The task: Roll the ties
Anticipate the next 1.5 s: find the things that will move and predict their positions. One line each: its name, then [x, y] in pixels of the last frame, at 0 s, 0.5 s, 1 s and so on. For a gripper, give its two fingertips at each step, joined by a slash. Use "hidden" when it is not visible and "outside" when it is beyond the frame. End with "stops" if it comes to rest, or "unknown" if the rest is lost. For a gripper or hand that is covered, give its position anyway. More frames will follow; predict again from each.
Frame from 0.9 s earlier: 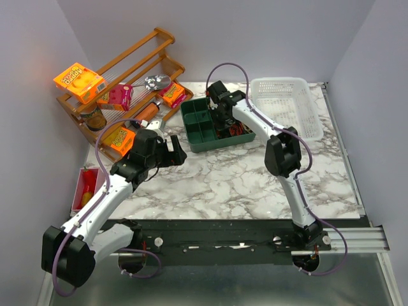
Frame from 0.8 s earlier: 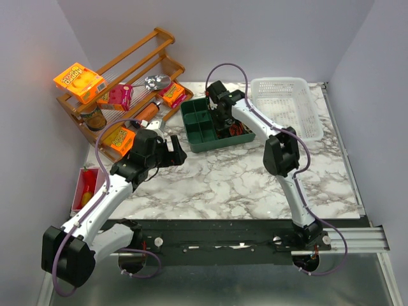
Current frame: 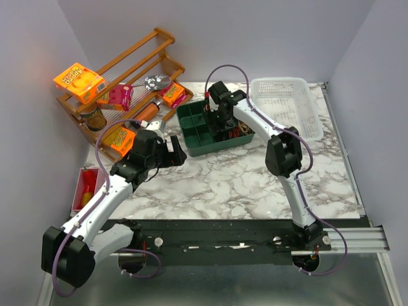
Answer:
robot's left gripper: [167, 157]/[186, 155] [167, 156]/[186, 155] [167, 152]/[186, 151] [166, 142]/[185, 140]
robot's right gripper: [211, 139]/[224, 134] [208, 138]/[224, 132] [212, 129]/[231, 123] [220, 116]/[241, 111]

